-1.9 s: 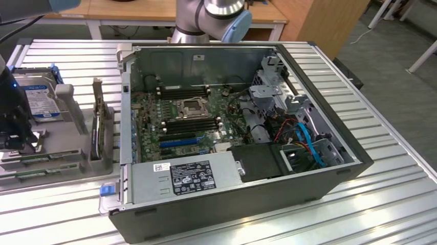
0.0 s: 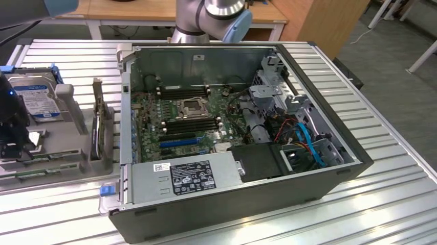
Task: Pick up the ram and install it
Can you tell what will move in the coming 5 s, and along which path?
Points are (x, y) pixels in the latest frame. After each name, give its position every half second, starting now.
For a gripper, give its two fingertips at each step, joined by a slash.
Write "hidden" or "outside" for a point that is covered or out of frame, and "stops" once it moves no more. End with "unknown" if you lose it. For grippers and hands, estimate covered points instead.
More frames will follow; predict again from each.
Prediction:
gripper: (29, 150)/(26, 159) (29, 151)/(26, 160) (28, 152)/(26, 162) (28, 154)/(25, 163) (28, 154)/(25, 163) (28, 154)/(25, 163) (28, 155)/(26, 164) (29, 157)/(27, 166) (30, 158)/(28, 167) stops

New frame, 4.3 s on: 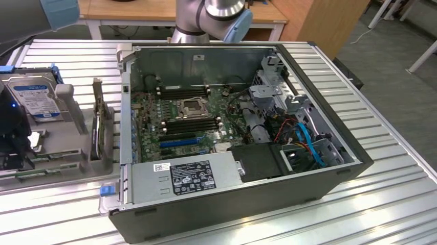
gripper: (30, 158)/(28, 168) (31, 160)/(29, 169) (31, 160)/(29, 169) (32, 160)/(29, 169) (32, 161)/(30, 170) (33, 162)/(31, 171) (34, 163)/(32, 172) (35, 164)/(33, 173) stops

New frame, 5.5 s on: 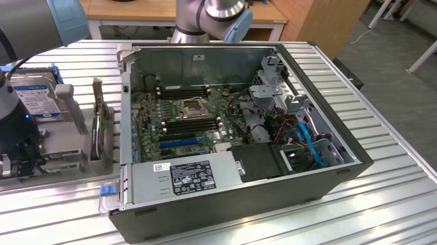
gripper: (40, 165)/(38, 174) (42, 164)/(40, 173) (44, 164)/(43, 173) (46, 164)/(45, 173) (48, 164)/(46, 173) stops

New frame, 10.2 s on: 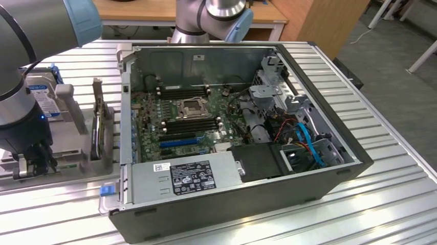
green RAM stick: (38, 172) (38, 172) (38, 172) (38, 172) (37, 171) (36, 171) (34, 169) (32, 166) (30, 164) (28, 162) (26, 158)
gripper: (50, 167)/(49, 171) (50, 169)/(50, 169) (50, 169)/(50, 169) (50, 169)/(50, 169) (49, 168)/(49, 169) (48, 167)/(48, 167) (47, 165)/(47, 165) (45, 162)/(45, 163) (43, 159)/(43, 160) (42, 156)/(41, 156) (39, 152)/(39, 152)

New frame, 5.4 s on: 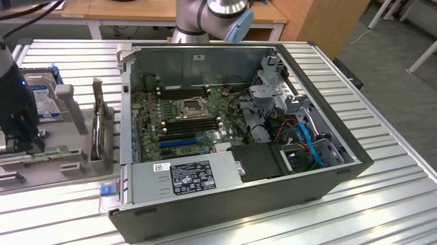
green RAM stick: (24, 154) (21, 150) (18, 145) (15, 141) (13, 136) (10, 133) (8, 129) (5, 125) (3, 121) (1, 117) (1, 113)
gripper: (37, 148)/(37, 149) (34, 144)/(34, 145) (30, 139)/(30, 140) (27, 134)/(27, 135) (24, 130)/(24, 130) (21, 125)/(21, 126) (18, 121)/(18, 122) (15, 117)/(15, 117) (12, 113)/(12, 113) (10, 109)/(9, 110) (7, 106)/(7, 107)

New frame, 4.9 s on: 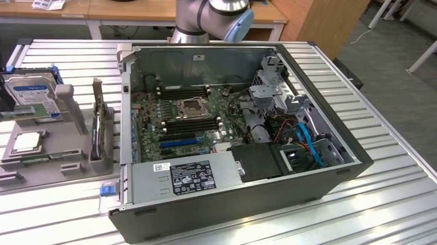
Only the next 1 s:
gripper: (8, 107)/(7, 107) (5, 103)/(5, 104) (2, 99)/(2, 100)

